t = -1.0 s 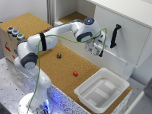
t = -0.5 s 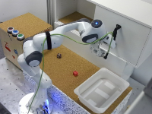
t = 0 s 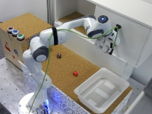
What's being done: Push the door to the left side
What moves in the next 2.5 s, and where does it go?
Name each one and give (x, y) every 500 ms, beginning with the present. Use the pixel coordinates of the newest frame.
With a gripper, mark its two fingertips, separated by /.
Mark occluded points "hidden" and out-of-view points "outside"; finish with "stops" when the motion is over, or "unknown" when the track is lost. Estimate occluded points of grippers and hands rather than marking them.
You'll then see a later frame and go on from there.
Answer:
gripper: (114, 44)/(105, 40) (118, 43)/(109, 39) (118, 42)/(110, 38) (117, 41)/(109, 37) (117, 40)/(110, 37) (115, 39)/(112, 38)

